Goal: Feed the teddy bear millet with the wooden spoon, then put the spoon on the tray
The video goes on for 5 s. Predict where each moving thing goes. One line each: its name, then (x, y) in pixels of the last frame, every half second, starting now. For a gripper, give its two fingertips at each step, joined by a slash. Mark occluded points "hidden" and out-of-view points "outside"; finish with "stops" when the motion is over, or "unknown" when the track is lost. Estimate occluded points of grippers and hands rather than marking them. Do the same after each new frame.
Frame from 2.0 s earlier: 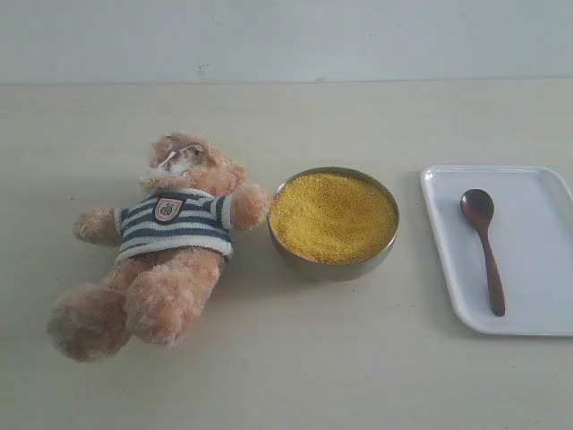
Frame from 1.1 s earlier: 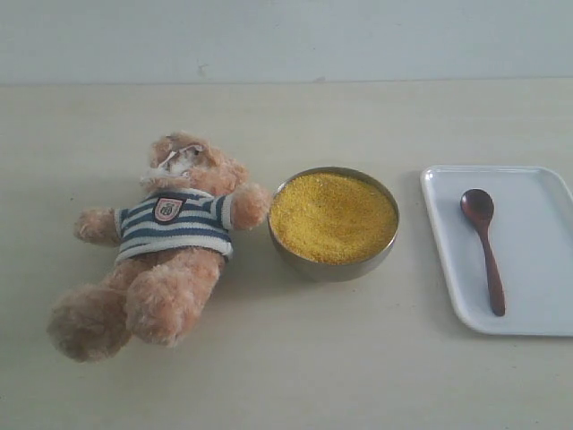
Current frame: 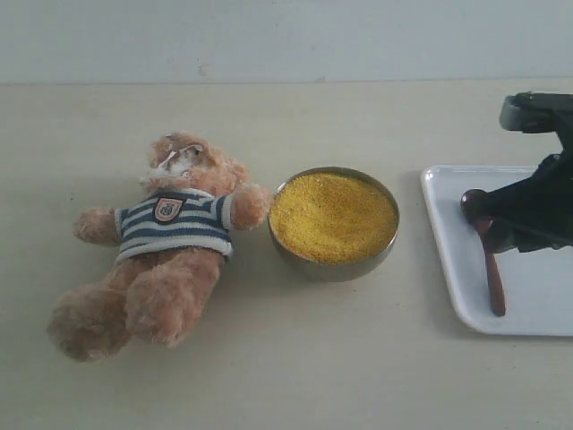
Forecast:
robot's right gripper: (491, 249)/(518, 249) (467, 267)/(503, 268) (482, 258)/(519, 257) (479, 239)/(515, 238) (487, 272)/(525, 271) (476, 274)/(512, 275) (468, 259)/(503, 260) (470, 262)/(506, 262) (479, 294)/(517, 296) (477, 273)/(514, 277) (475, 283)/(511, 286)

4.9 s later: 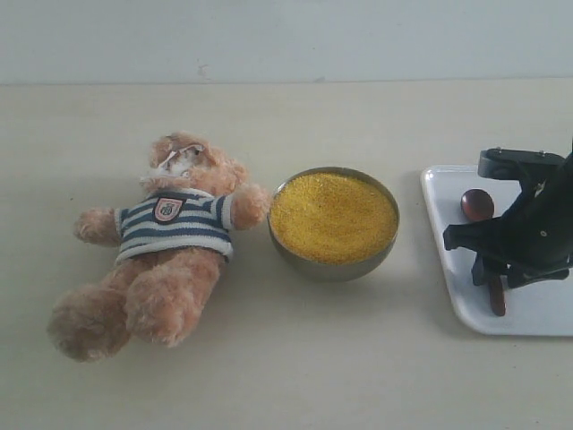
wooden spoon: (485, 249) (485, 249) (483, 246) (482, 231) (470, 210) (439, 182) (432, 184) (422, 200) (413, 200) (413, 194) (422, 200)
robot's right gripper: (475, 282)/(511, 286) (473, 286)/(509, 290) (484, 282)/(494, 282) (516, 251)/(527, 249) (482, 234)/(492, 229) (455, 206)/(463, 197) (454, 204)/(462, 195) (449, 219)/(457, 210) (427, 220)/(432, 209) stops

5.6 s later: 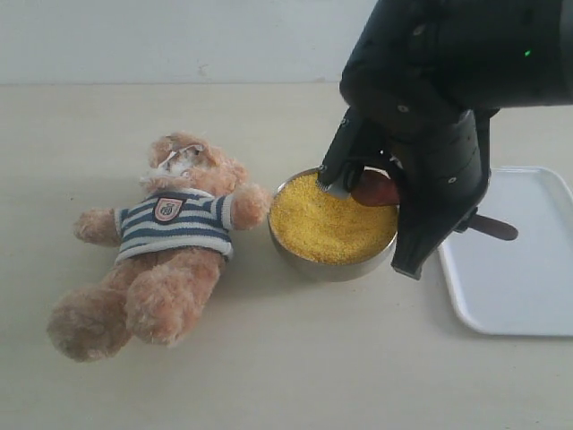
wooden spoon: (433, 207) (426, 211) (418, 216) (412, 221) (408, 231) (399, 237) (392, 236) (365, 231) (364, 216) (381, 190) (390, 171)
robot's right gripper: (455, 226)/(460, 214) (436, 227)/(439, 215) (436, 224)/(439, 212) (435, 235)/(437, 224) (433, 244)/(435, 233) (422, 255)/(424, 243) (422, 255)/(424, 243) (389, 251)/(393, 239) (399, 250)/(405, 240) (397, 221)/(405, 213) (401, 194)/(410, 188)

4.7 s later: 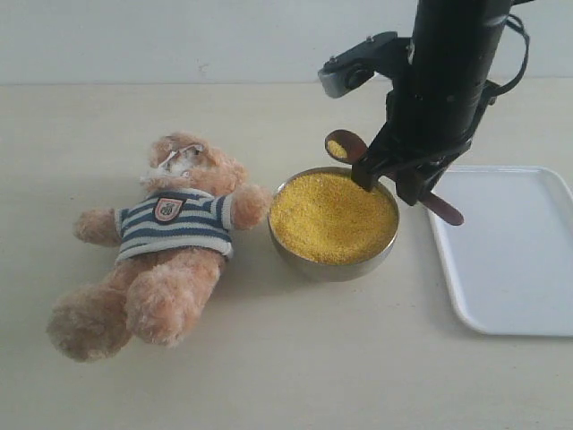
robot's left gripper: outside outside outside outside (59, 145)/(66, 144) (114, 225)/(164, 221) (137, 221)/(192, 220) (142, 228)/(199, 214) (113, 239)/(181, 227) (134, 250)/(198, 237) (163, 252)/(194, 244)

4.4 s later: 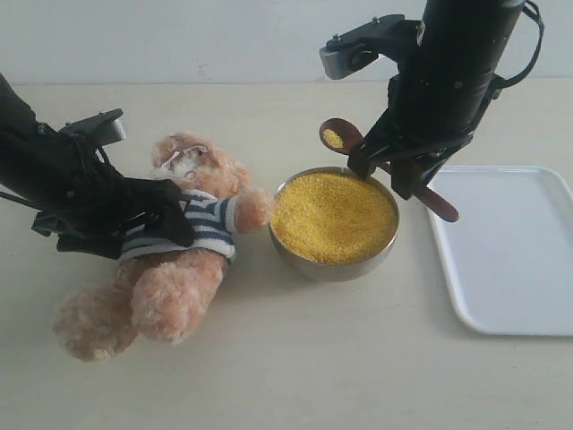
wooden spoon: (389, 169) (388, 170) (386, 171) (372, 177) (327, 193) (298, 176) (282, 163) (285, 159) (287, 155) (283, 152) (278, 149)
teddy bear in striped sweater: (165, 246) (166, 242) (162, 238) (139, 236) (131, 257) (135, 259) (139, 257) (140, 248) (141, 241) stops
robot's left gripper: (130, 249)/(195, 237) (155, 255)/(203, 244) (167, 249)/(187, 245) (137, 232)/(157, 233) (124, 261)/(146, 263) (121, 269)/(142, 269) (150, 266)/(170, 266) (157, 245)/(177, 244) (151, 242)/(170, 241) stops
robot's right gripper: (400, 194)/(409, 188) (400, 194)/(409, 188) (400, 194)/(408, 188) (392, 197)/(400, 192) (350, 223)/(358, 215) (330, 207)/(338, 200) (292, 198)/(300, 190) (298, 195)/(306, 187) (314, 181)/(320, 170) (306, 176)/(312, 165) (296, 173)/(301, 160)

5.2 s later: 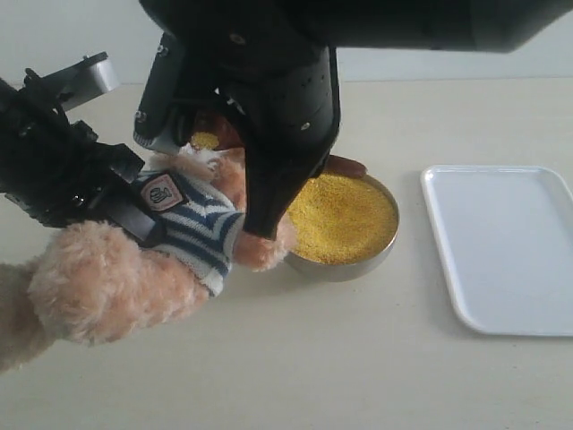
wooden spoon: (277, 148) (280, 145) (282, 142) (285, 139) (293, 138) (326, 138) (358, 139) (381, 155) (398, 182) (403, 202) (391, 211)
robot's left gripper: (150, 242)/(169, 241) (151, 239)/(170, 238) (151, 239)/(170, 238) (150, 239)/(169, 238) (151, 236)/(170, 235) (147, 237)/(166, 236) (146, 237)/(165, 237) (143, 239)/(162, 238) (132, 238)/(152, 239) stops
robot's right gripper: (302, 166)/(306, 153) (317, 162)/(320, 149) (310, 148)/(313, 134) (311, 147)/(313, 133) (311, 143)/(314, 129) (309, 150)/(312, 137) (358, 148)/(364, 136) (407, 172)/(414, 162) (429, 204)/(434, 194) (428, 218)/(433, 208) (410, 230)/(415, 220)

